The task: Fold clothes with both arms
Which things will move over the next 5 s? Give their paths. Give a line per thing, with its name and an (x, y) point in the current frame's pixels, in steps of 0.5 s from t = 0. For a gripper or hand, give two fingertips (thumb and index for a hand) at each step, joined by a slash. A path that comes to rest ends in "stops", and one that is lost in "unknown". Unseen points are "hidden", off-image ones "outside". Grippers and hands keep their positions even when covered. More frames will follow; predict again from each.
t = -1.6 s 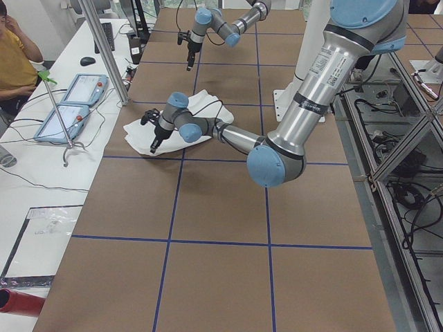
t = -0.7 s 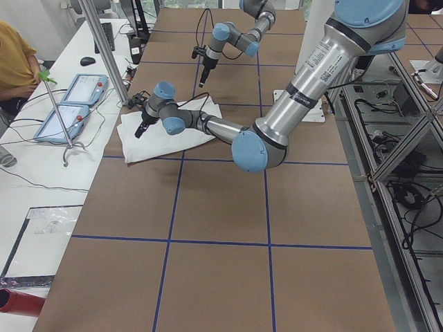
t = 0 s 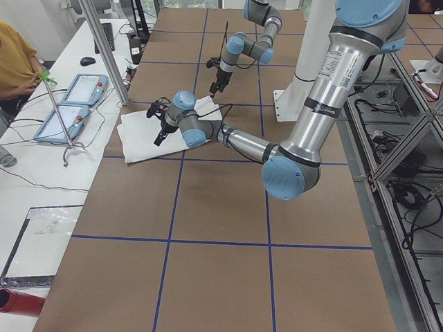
human hand on the left: (35, 85)/(36, 88) (34, 85)/(36, 88) (34, 85)/(35, 88) (33, 86)/(35, 89) (32, 87)/(34, 90) (32, 87)/(34, 89) (35, 83)/(36, 87) (37, 77)/(39, 81) stops
robot's left gripper: (157, 144)/(166, 131) (159, 147)/(169, 133) (160, 148)/(169, 135) (160, 148)/(170, 135) (160, 148)/(170, 135) (167, 145)/(176, 131) (199, 139)/(203, 123) (212, 138)/(212, 124) (215, 138)/(214, 125) (219, 137)/(218, 126) (221, 129)/(221, 126)
robot's right gripper: (212, 98)/(220, 93) (216, 106)/(225, 101) (213, 108)/(222, 104) (211, 108)/(218, 105) (212, 107)/(214, 106) stops

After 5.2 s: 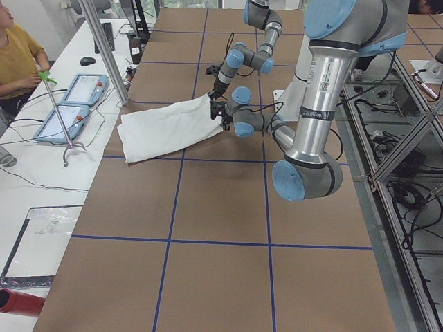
white cloth: (170, 128) (184, 118) (196, 113) (208, 111) (217, 109) (211, 112) (206, 114) stops
robot's left gripper: (222, 125)/(222, 125) (230, 103)/(230, 102) (252, 85)/(252, 85) (262, 80)/(262, 79) (249, 86)/(249, 86) (223, 100)/(223, 100) (201, 116)/(201, 116) (192, 126)/(192, 126) (180, 131)/(185, 119) stops
robot's right gripper: (211, 103)/(211, 103) (218, 85)/(218, 85) (239, 71)/(239, 70) (248, 69)/(248, 69) (232, 70)/(232, 70) (211, 76)/(211, 76) (193, 85)/(193, 85) (186, 94)/(186, 93) (179, 93)/(186, 87) (178, 99)/(186, 93) (181, 106)/(187, 100)

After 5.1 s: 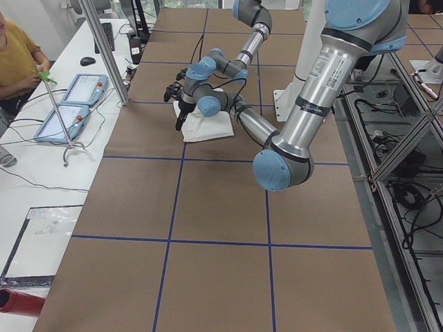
robot's left gripper: (178, 130)/(184, 118) (179, 129)/(186, 117) (180, 130)/(187, 117) (181, 131)/(187, 118) (181, 132)/(187, 119) (181, 131)/(187, 118) (174, 135)/(184, 124) (170, 178)/(184, 162) (198, 228)/(205, 205) (204, 236)/(210, 212) (206, 238)/(211, 214)
robot's right gripper: (181, 107)/(187, 101) (182, 108)/(188, 103) (183, 105)/(183, 105) (178, 96)/(178, 96) (175, 97)/(178, 93) (182, 102)/(188, 92) (184, 78)/(187, 69) (195, 36)/(194, 28) (209, 12)/(206, 6) (224, 3)/outside (228, 3)/outside

